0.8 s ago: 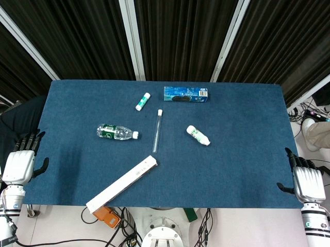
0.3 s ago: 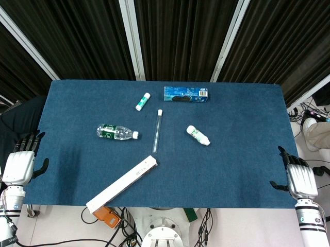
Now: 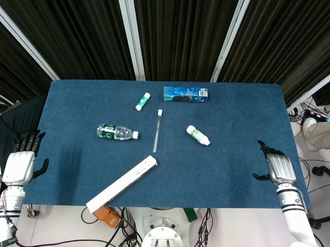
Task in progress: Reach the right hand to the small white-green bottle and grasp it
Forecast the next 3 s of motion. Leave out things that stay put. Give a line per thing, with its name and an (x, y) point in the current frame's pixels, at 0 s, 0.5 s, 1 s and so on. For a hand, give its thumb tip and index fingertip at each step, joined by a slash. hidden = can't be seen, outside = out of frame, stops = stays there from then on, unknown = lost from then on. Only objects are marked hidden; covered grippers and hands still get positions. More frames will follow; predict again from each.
right robot hand: (254, 174)/(259, 141) (221, 163)/(223, 133) (206, 152)/(207, 127) (198, 147)/(200, 125) (192, 144)/(195, 127) (191, 141)/(194, 128) (190, 138)/(194, 127)

